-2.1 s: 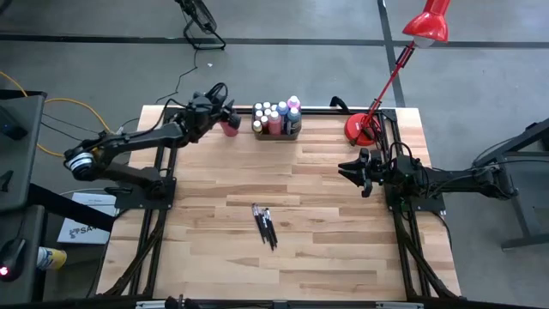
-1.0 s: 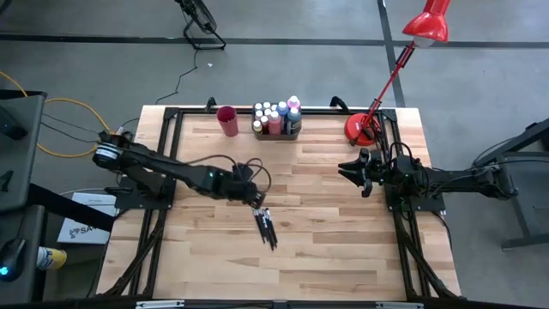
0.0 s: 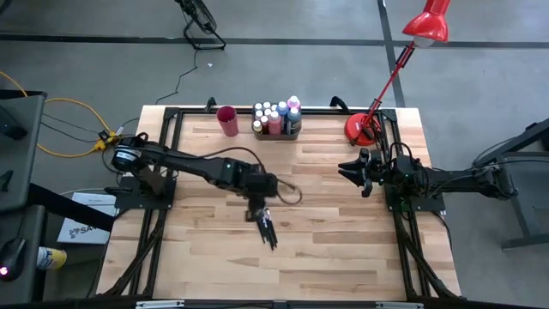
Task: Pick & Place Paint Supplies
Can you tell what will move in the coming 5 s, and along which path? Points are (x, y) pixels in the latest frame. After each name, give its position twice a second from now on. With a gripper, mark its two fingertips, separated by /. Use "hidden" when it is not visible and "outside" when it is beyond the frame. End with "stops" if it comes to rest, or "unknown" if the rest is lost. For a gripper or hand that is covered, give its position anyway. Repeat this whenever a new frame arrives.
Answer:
thin black paintbrush: (258, 224) (258, 224) (258, 224) (258, 224) (257, 225) (256, 225) (256, 225) (254, 226) (248, 232) (239, 241) (226, 256)
black paintbrush: (260, 221) (260, 221) (260, 221) (260, 221) (259, 221) (258, 221) (257, 221) (256, 219) (249, 212) (244, 208) hidden
robot's left gripper: (267, 193)/(267, 202) (262, 203)/(255, 208) (259, 208)/(252, 212) (253, 209)/(246, 212) (255, 207)/(248, 210) (254, 204)/(247, 207) (254, 200)/(247, 204) (251, 203)/(248, 204) (247, 203)/(247, 203) (232, 178)/(232, 178) (226, 115)/(226, 115)

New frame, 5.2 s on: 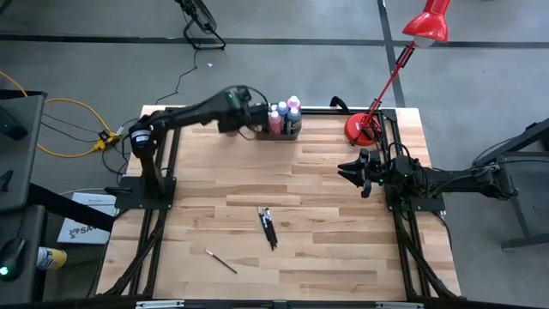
thin black paintbrush: (221, 262) (218, 266) (215, 270) (212, 275) stops
robot's left gripper: (218, 95)/(218, 95) (207, 84)/(207, 84) (213, 90)/(212, 90) (218, 87)/(210, 91) (231, 97)/(229, 107) (242, 154)/(244, 165) (232, 204)/(237, 213) (213, 246)/(220, 254) (208, 262)/(205, 274) (197, 261)/(191, 270) (197, 260)/(191, 268)

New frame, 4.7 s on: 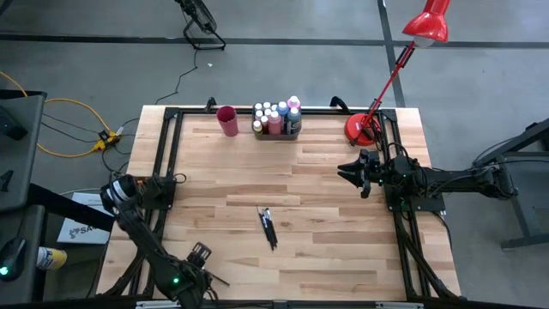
thin black paintbrush: (212, 275) (212, 275) (212, 275) (212, 277) (218, 260) hidden hidden hidden hidden hidden hidden
robot's left gripper: (197, 264)/(191, 273) (199, 261)/(192, 269) (196, 263)/(195, 265) (196, 264)/(196, 264) (197, 252)/(197, 252) (213, 218)/(213, 218) (228, 155)/(228, 155) (223, 97)/(223, 97) (208, 81)/(208, 81) stops

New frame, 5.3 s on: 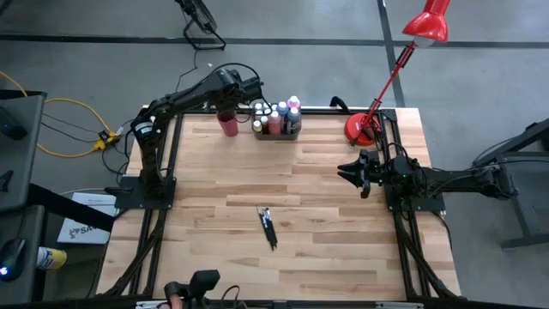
robot's left gripper: (206, 83)/(206, 83) (207, 89)/(207, 89) (209, 88)/(205, 91) (233, 107)/(232, 113) (242, 155)/(246, 159) (253, 184)/(258, 186) (248, 197)/(254, 198) (257, 206)/(266, 206) (254, 204)/(263, 203) stops

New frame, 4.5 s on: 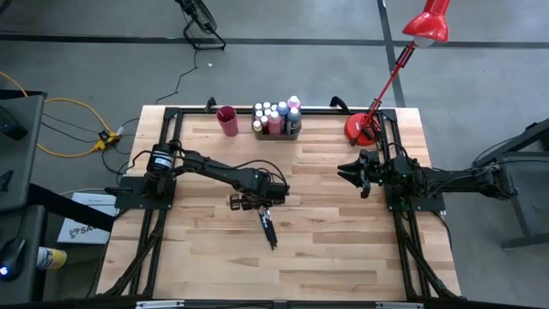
robot's left gripper: (253, 206)/(262, 205) (252, 205)/(261, 204) (253, 206)/(257, 205) (252, 204)/(253, 204) (236, 157)/(236, 157) (224, 110)/(224, 110) (233, 87)/(233, 87) (234, 79)/(234, 79) (231, 94)/(231, 94) (231, 96)/(232, 96) (233, 97)/(241, 101)

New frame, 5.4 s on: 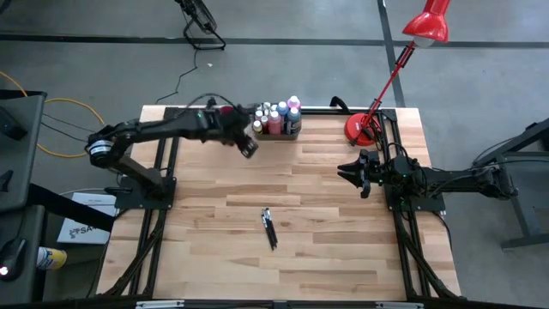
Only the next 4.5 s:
robot's left gripper: (245, 134)/(251, 140) (250, 169)/(258, 172) (269, 198)/(276, 201) (269, 202)/(273, 208) (265, 203)/(269, 209) (265, 203)/(269, 209) (268, 207)/(271, 213) stops

